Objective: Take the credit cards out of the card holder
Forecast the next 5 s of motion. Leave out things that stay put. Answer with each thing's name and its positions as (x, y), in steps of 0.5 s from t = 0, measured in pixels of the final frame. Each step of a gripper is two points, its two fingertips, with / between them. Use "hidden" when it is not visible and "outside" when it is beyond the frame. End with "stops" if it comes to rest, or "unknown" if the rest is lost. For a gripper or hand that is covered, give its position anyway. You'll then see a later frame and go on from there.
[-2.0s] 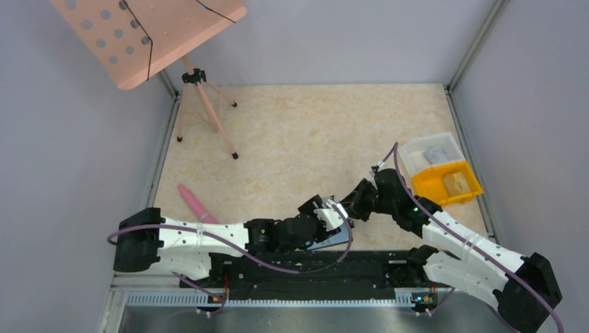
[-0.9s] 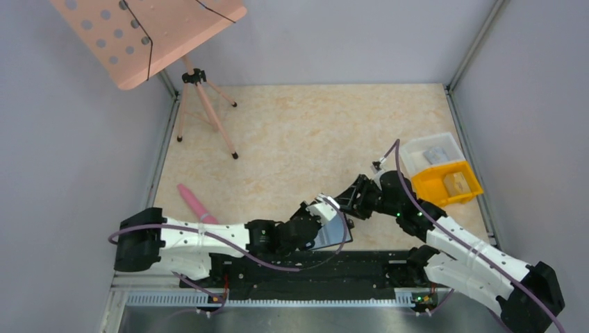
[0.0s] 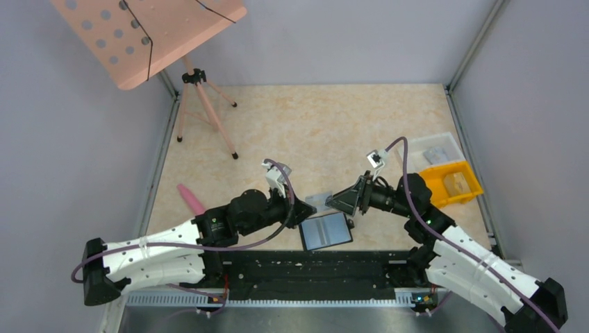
silver credit card: (319, 201) (322, 198) (327, 186) (373, 155) (430, 148) (438, 154) stops
robot's left gripper: (315, 208)/(315, 208) (315, 208)/(315, 208) (298, 201)/(320, 208) (280, 195)/(305, 207) (263, 190)/(290, 201) (260, 188)/(287, 199) (255, 184)/(283, 193) (256, 184)/(283, 194) (257, 184)/(284, 194) (260, 186)/(288, 195) (267, 192)/(292, 196)
robot's right gripper: (326, 201)/(332, 196) (328, 201)/(328, 201) (335, 186)/(335, 186) (375, 150)/(375, 150) (438, 149)/(438, 149) (445, 153)/(445, 153) (444, 148)/(444, 148) (444, 146)/(445, 148) (449, 145)/(451, 150) (461, 138)/(464, 143) (410, 128)/(414, 132)

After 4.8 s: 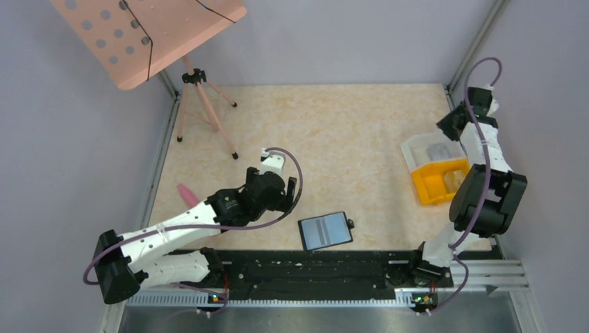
robot's left gripper: (264, 189)/(290, 196) (271, 194)/(294, 194) (234, 190)/(261, 186) (219, 192)/(245, 186) (217, 194)/(243, 188) (219, 195)/(244, 189) (223, 197)/(248, 191) (228, 196)/(253, 190) (234, 198)/(258, 191) stops
robot's right gripper: (438, 127)/(442, 132) (356, 165)/(362, 167) (314, 217)/(330, 215) (301, 231)/(319, 226) (307, 233)/(322, 228) (308, 231)/(319, 228) (308, 230)/(316, 228) (309, 229)/(316, 227) (318, 227)/(325, 226) (324, 222)/(329, 221) (315, 232)/(329, 229)

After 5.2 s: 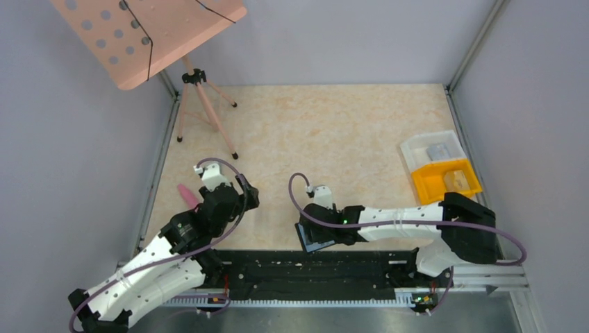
robot's left gripper: (232, 197)/(256, 190) (229, 198)/(252, 190) (235, 202)/(257, 194) (256, 211)/(275, 205) (246, 208)/(266, 200) (230, 200)/(251, 191) (232, 201)/(252, 192) (238, 203)/(258, 195) (244, 203)/(263, 196) (262, 208)/(278, 204) (283, 222)/(294, 219)
robot's right gripper: (306, 235)/(322, 231) (306, 234)/(321, 230) (308, 233)/(315, 231) (314, 230)/(318, 230) (303, 234)/(317, 232) (298, 234)/(314, 230) (302, 233)/(308, 231) (304, 232)/(310, 231) (308, 230)/(314, 229) (329, 222)/(335, 222) (320, 219)/(326, 219)

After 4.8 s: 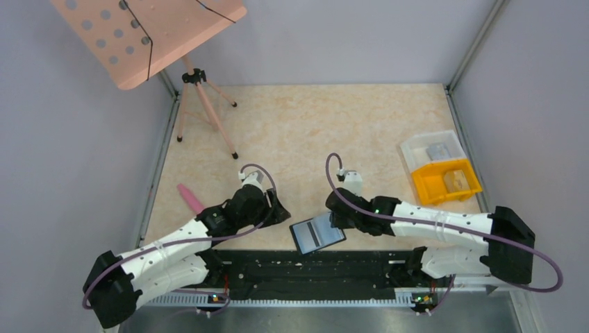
silver credit card with black stripe: (307, 236) (307, 236) (308, 236) (309, 236) (310, 236) (313, 234) (315, 234) (316, 233) (316, 232) (321, 228) (326, 224)
robot's left gripper: (276, 218)/(289, 214) (285, 225)/(295, 222) (287, 226)/(296, 223) (290, 230)/(298, 227) (299, 233)/(299, 233) (301, 233)/(301, 233) (302, 233)/(302, 233) (303, 232)/(303, 232) (304, 231)/(304, 231) stops
robot's right gripper: (331, 218)/(338, 217) (316, 230)/(321, 229) (325, 228)/(330, 229) (323, 228)/(328, 228) (314, 232)/(319, 231) (313, 234)/(318, 234) (317, 232)/(322, 232) (318, 231)/(323, 231) (322, 233)/(322, 233) (327, 225)/(327, 225) (332, 226)/(332, 226)

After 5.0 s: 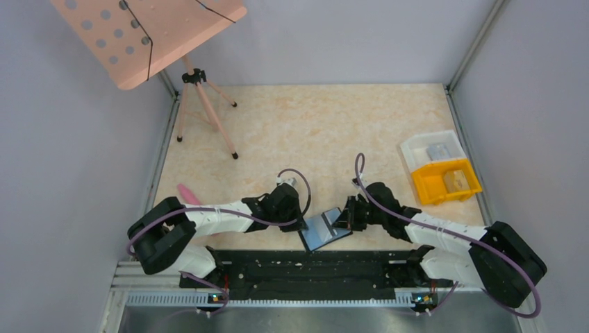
silver credit card with black stripe: (326, 224) (327, 223) (329, 221) (330, 219) (332, 218) (333, 216) (339, 209) hidden hidden (325, 199) (322, 197)
robot's left gripper: (306, 227)/(306, 227) (306, 227)/(306, 227) (306, 227)/(306, 227) (308, 226)/(308, 226) (307, 226)/(308, 226) (298, 215)/(312, 216) (312, 211)/(327, 223) (323, 207)/(335, 219) (328, 211)/(328, 211) (314, 204)/(314, 204) (312, 204)/(312, 204)
robot's right gripper: (332, 226)/(332, 226) (328, 227)/(331, 227) (324, 226)/(325, 226) (329, 221)/(329, 221) (337, 214)/(337, 214) (340, 207)/(340, 207) (340, 201)/(340, 201) (340, 200)/(340, 200) (338, 195)/(340, 197) (340, 188)/(348, 189) (333, 187)/(337, 184)

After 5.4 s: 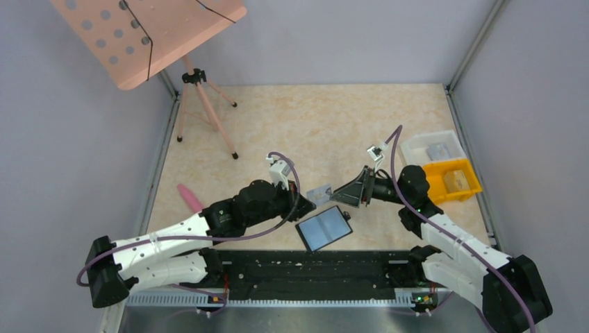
silver credit card with black stripe: (319, 196) (325, 197) (332, 175) (376, 151) (417, 149) (437, 151) stops
robot's left gripper: (315, 205)/(315, 205) (320, 207)/(320, 207) (303, 200)/(320, 204) (278, 187)/(304, 197) (266, 184)/(292, 195) (261, 182)/(289, 192) (261, 182)/(288, 192) (259, 182)/(287, 192) (262, 182)/(289, 193) stops
robot's right gripper: (330, 195)/(333, 191) (331, 196)/(332, 194) (336, 180)/(336, 180) (379, 149)/(379, 149) (434, 141)/(434, 141) (442, 144)/(442, 144) (440, 145)/(440, 145) (441, 143)/(441, 145) (446, 146)/(448, 150) (453, 142)/(457, 147) (439, 131)/(445, 135)

